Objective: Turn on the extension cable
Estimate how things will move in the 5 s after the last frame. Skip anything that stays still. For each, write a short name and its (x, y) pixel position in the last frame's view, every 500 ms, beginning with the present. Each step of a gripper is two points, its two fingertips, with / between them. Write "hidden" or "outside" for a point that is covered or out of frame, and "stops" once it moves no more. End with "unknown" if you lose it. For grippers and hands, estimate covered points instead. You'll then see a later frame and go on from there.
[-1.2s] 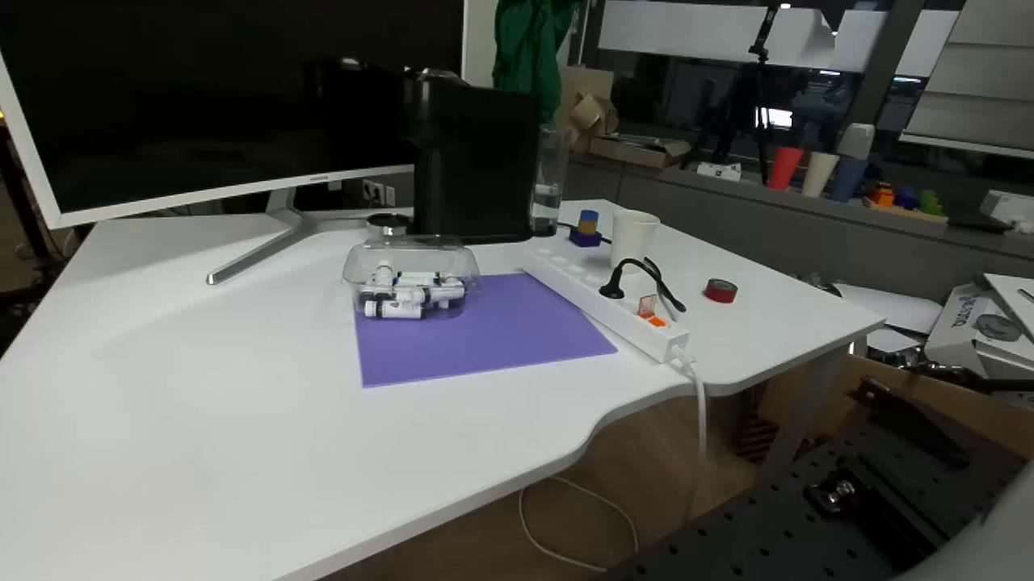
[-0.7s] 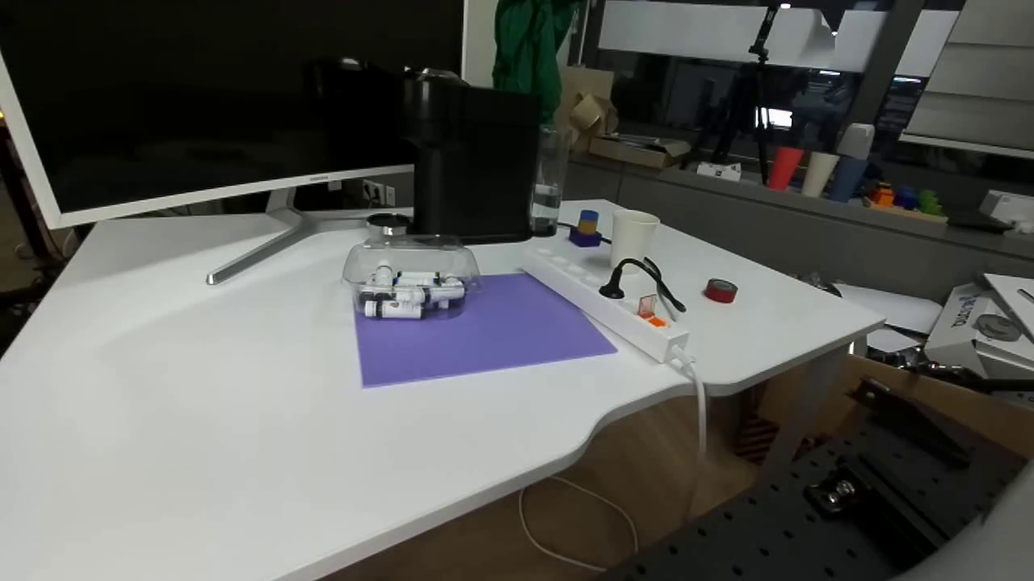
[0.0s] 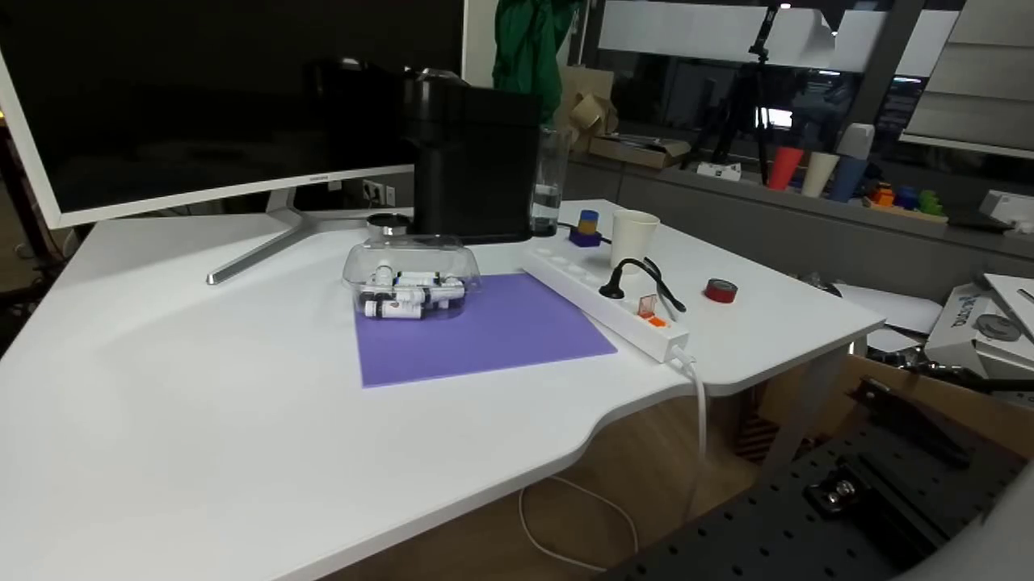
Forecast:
black robot gripper: outside (745, 52)/(801, 42) (735, 138)/(763, 138) (727, 190)/(738, 191) (715, 223)/(721, 225) (701, 251)/(708, 252) (689, 276)/(695, 277) (680, 286)/(685, 288) (673, 298)/(678, 300) (667, 307)/(671, 309) (660, 317)/(665, 318)

